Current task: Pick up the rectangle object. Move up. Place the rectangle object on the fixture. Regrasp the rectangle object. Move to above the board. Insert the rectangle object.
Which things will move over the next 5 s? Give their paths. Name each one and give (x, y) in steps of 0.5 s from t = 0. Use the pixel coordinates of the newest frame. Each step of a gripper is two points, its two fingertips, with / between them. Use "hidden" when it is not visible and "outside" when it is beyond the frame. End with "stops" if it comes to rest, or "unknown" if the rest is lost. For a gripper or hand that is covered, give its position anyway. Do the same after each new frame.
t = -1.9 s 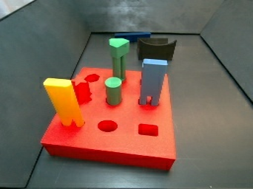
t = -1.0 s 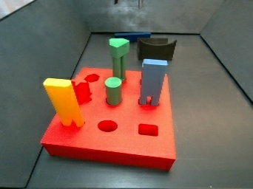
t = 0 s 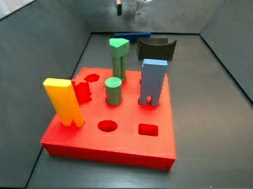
dark blue rectangular block: (132, 37) (132, 37) (132, 37) (132, 37) (132, 37) (132, 37) (130, 37) (132, 35) (132, 29) (132, 18) (133, 8)
gripper: (136, 21)/(121, 16) (137, 26)/(126, 19) (130, 31)/(122, 24) (125, 39)/(118, 31) (123, 45)/(118, 37) (122, 45)/(119, 40) (120, 44)/(118, 40) (120, 43)/(118, 39) (121, 36)/(118, 32) (121, 28)/(118, 25) (121, 15)/(119, 13)

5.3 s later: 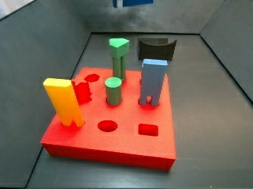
dark blue rectangular block: (133, 2) hidden (144, 5) (153, 11) (160, 9) (162, 3) (159, 7) (158, 11) (157, 16) (156, 27) (156, 36)
gripper: (121, 7)/(118, 5) outside (138, 14)/(129, 12) (153, 23)/(142, 21) (166, 19)/(154, 19) (170, 9)/(156, 10) (170, 8)/(156, 9) (170, 7)/(156, 7) (169, 8)/(156, 7) (166, 28)/(154, 27) (165, 37)/(153, 36)

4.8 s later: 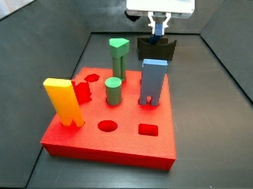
gripper: (165, 37)/(153, 36) (165, 37)/(154, 36) (175, 31)/(148, 30) (180, 7)/(150, 6) outside outside outside outside outside outside outside

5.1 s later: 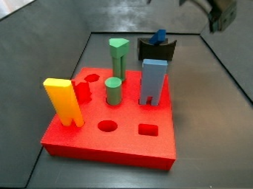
dark blue rectangular block: (157, 38) (157, 38) (157, 38) (153, 27) hidden hidden (135, 0) (128, 2) (123, 6) (117, 10) (121, 15)
gripper: (178, 5)/(150, 3) (174, 26)/(148, 26) (167, 41)/(152, 41) (159, 29)/(147, 29) (153, 8)/(141, 6) outside outside outside outside outside outside

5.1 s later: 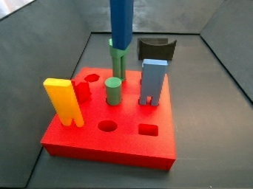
dark blue rectangular block: (122, 17) (124, 20) (140, 28) (146, 36) (150, 58) (157, 86) (158, 94) (157, 94) (152, 95) (149, 97) (145, 100)
gripper: outside outside outside outside (155, 44)/(147, 32) (163, 89)/(159, 72) (165, 91)/(162, 74) (158, 94)/(157, 77) (159, 92)/(157, 75) (157, 96)/(156, 78) (147, 96)/(146, 79)

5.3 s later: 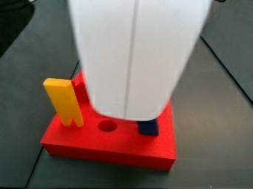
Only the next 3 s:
dark blue rectangular block: (143, 101) (153, 97) (158, 94) (157, 91) (152, 95) (152, 99) (162, 107)
red peg board: (113, 116) (113, 116) (113, 116) (113, 116) (113, 116) (113, 116) (121, 117)
gripper: (133, 99)/(134, 81) (144, 96)/(144, 78) (152, 94)/(152, 76) (152, 91)/(152, 73) (148, 97)/(148, 79) (149, 102)/(147, 84) (159, 116)/(157, 98)

